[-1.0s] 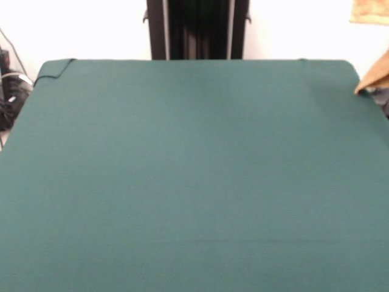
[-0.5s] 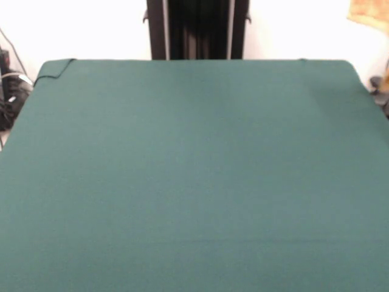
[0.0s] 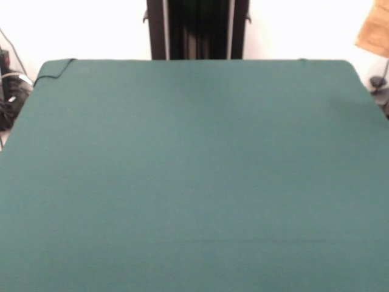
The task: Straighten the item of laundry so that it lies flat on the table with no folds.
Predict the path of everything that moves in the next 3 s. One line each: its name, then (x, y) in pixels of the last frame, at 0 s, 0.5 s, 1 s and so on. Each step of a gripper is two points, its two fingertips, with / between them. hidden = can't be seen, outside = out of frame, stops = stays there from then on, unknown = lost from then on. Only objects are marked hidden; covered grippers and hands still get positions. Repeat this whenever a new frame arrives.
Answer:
orange towel: (377, 33) (367, 32) (340, 62) (312, 74) (304, 83) (297, 95) (294, 99)
gripper: outside outside outside outside (298, 9)/(298, 9) (279, 26)/(279, 26) (267, 37)/(267, 37)

